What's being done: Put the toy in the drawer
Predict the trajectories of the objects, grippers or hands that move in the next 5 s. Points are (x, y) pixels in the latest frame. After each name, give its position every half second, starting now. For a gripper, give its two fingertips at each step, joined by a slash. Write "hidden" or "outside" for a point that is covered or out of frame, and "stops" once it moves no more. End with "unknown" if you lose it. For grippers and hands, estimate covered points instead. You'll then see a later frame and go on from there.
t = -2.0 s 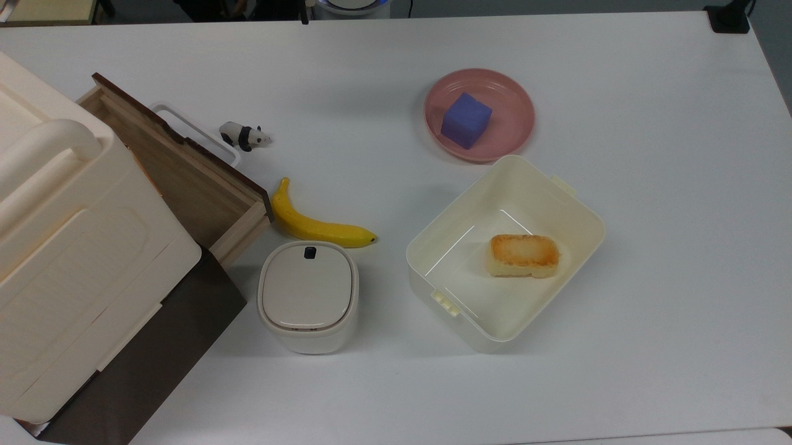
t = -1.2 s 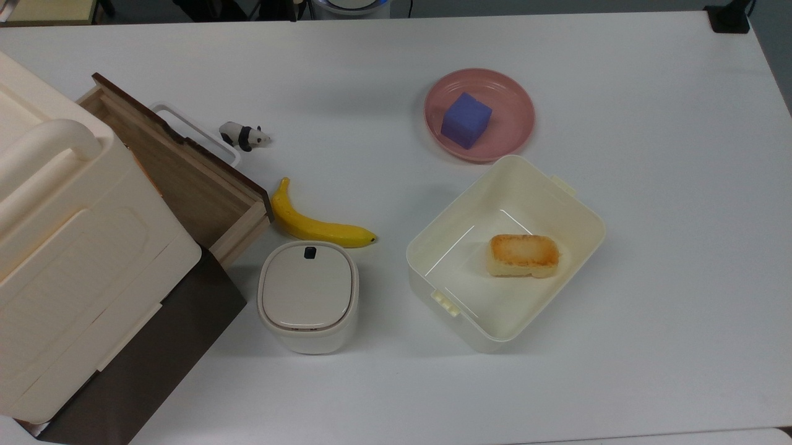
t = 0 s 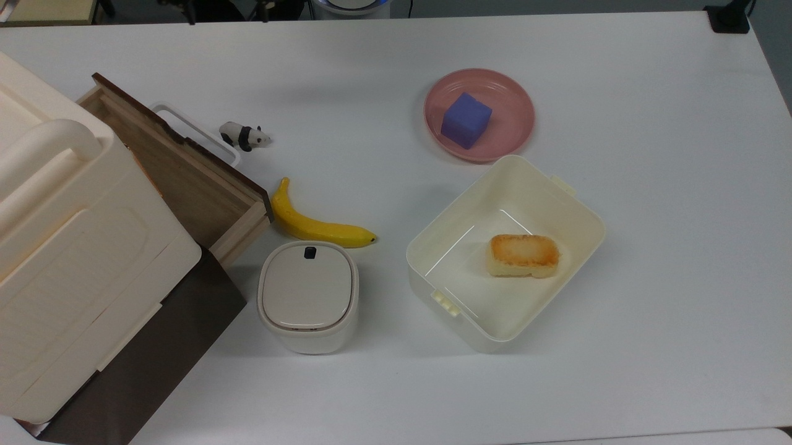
panda toy: (244, 136) (244, 136) (244, 136) (244, 136) (244, 136) (241, 146) (240, 146) (238, 145) (237, 132) (259, 91) (203, 73)
black robot gripper: (192, 22)/(265, 20) (163, 48)/(225, 33) (177, 89)/(234, 80) (212, 119)/(267, 112) (215, 136)/(266, 132) (222, 142)/(259, 136) (224, 143)/(252, 137) (224, 142)/(248, 136) (223, 130)/(246, 123) (245, 89)/(269, 81) (186, 62)/(217, 63)

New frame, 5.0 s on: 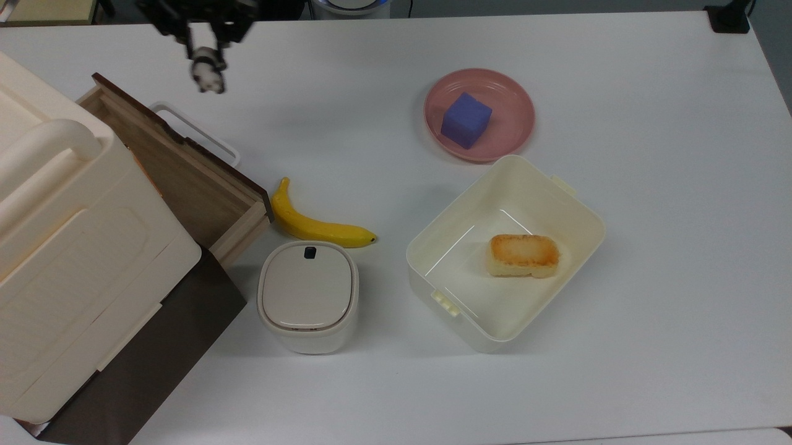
panda toy: (208, 70) (151, 102) (118, 139) (148, 186) hidden hidden hidden hidden hidden hidden hidden
black robot gripper: (191, 59)/(222, 61) (138, 90)/(170, 94) (105, 126)/(134, 133) (86, 118)/(142, 138) (85, 96)/(153, 122) (134, 32)/(202, 56) (167, 1)/(238, 18) (188, 7)/(261, 20) (199, 12)/(272, 25) stops

